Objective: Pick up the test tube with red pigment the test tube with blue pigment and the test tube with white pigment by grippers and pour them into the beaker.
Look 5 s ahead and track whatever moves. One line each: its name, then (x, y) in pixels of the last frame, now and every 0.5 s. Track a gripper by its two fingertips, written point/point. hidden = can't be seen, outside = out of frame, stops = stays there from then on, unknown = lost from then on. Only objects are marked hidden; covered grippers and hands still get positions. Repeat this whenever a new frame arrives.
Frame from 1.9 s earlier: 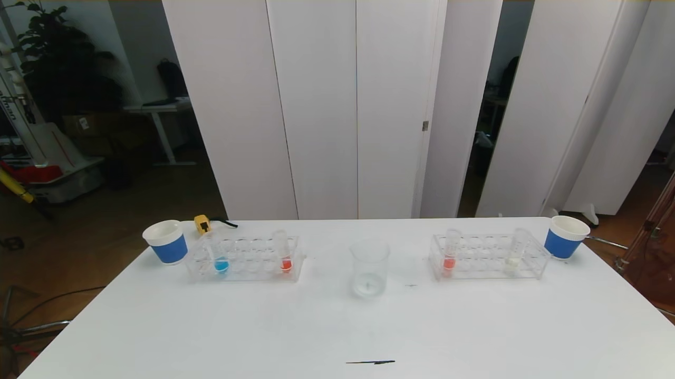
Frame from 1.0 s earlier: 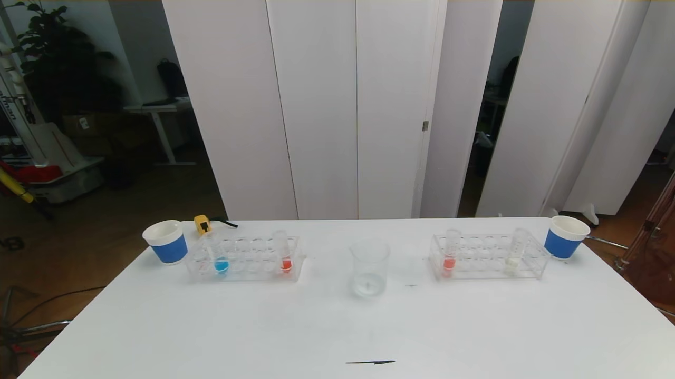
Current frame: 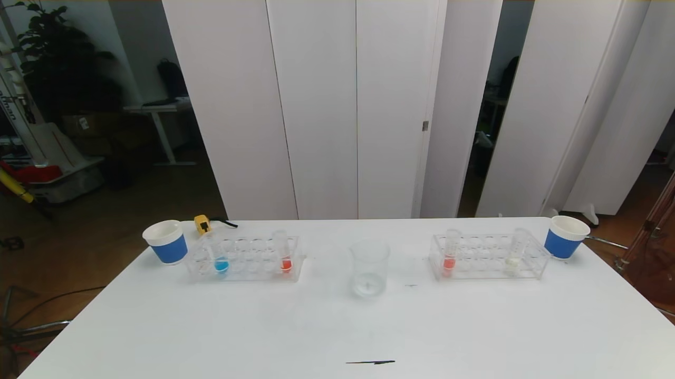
right gripper: outside outside outside outside outside (535, 199)/(598, 197) (515, 212)/(576, 210) (477, 237)/(533, 236) (450, 248)/(502, 247) (436, 244)/(484, 243) (433, 240)/(473, 240)

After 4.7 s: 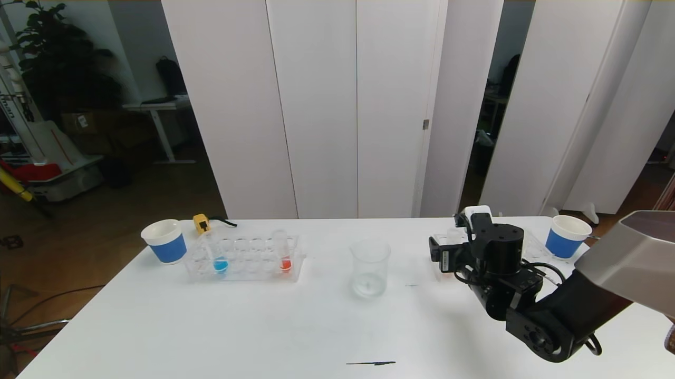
test tube with red pigment: (450, 253) (450, 253) (450, 253) (450, 253) (451, 245) (453, 215) (448, 191) (423, 181) (398, 171) (388, 166) (381, 172)
right gripper: (430, 240)/(476, 240) (435, 241)/(470, 241) (439, 241)/(465, 241) (440, 240)/(462, 240) (441, 232)/(461, 232) (443, 204)/(464, 204) (437, 182)/(458, 181) (411, 174)/(432, 169) (384, 165)/(405, 156) (374, 163)/(395, 152) (366, 174)/(382, 158)

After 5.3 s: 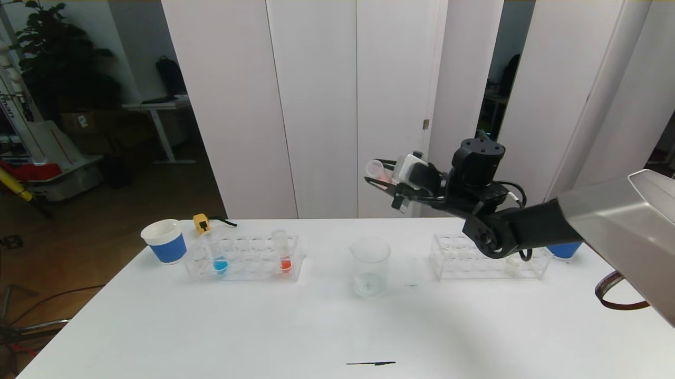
test tube with red pigment: (379, 174) (371, 175) (365, 177) (369, 180) (374, 182) (377, 180) (379, 180) (380, 181) (381, 174) (383, 163) (384, 152)
right gripper: (365, 179)/(376, 160) (359, 181)/(366, 162) (355, 184)/(358, 165) (361, 188)/(361, 170) (365, 190)/(363, 174) (369, 189)/(368, 172) (371, 190)/(369, 174) (371, 191)/(369, 175) (371, 183)/(370, 167) (373, 172)/(372, 155) (374, 161)/(374, 143)

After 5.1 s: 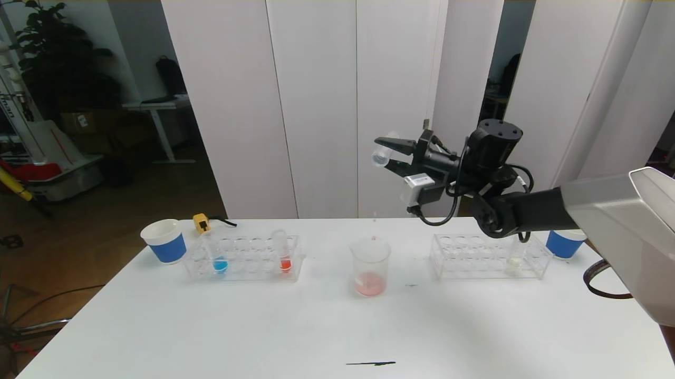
test tube with red pigment: (385, 149) (407, 145) (429, 141) (450, 139) (463, 145) (516, 127) (599, 128) (614, 162) (605, 188) (589, 204) (577, 215)
right gripper: (374, 158)/(374, 140) (397, 148)/(405, 135) (419, 138)/(435, 130) (439, 130)/(461, 128) (453, 134)/(475, 134) (506, 115)/(529, 117) (590, 116)/(614, 118) (603, 150)/(628, 152) (595, 176)/(618, 178) (578, 191)/(601, 193) (566, 203)/(587, 205)

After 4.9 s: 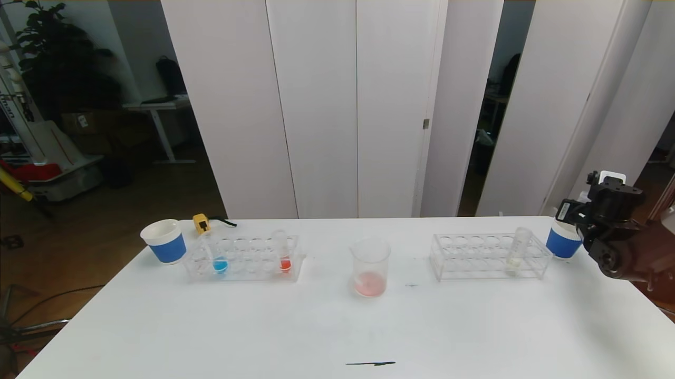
test tube with red pigment: (577, 215) (575, 220) (574, 227) (575, 232) stops
right gripper: (566, 202)/(587, 204) (564, 206)/(586, 208) (556, 205)/(593, 207) (557, 197)/(599, 199) (572, 175)/(616, 178) (600, 143)/(647, 145) outside outside outside outside outside

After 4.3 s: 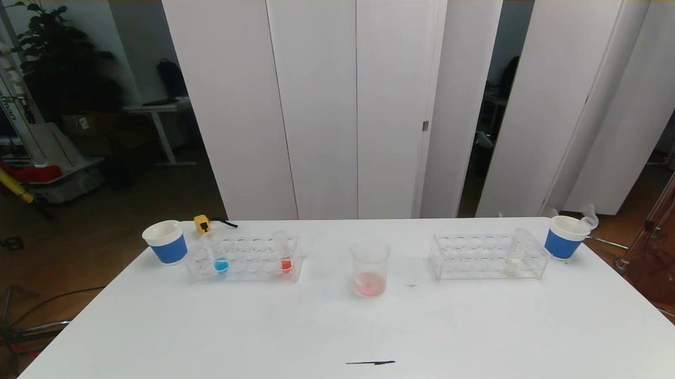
left gripper: outside outside outside outside outside outside outside (144, 225)/(65, 226) (195, 250)/(130, 249) (217, 254)/(159, 255) (227, 251)/(175, 252)

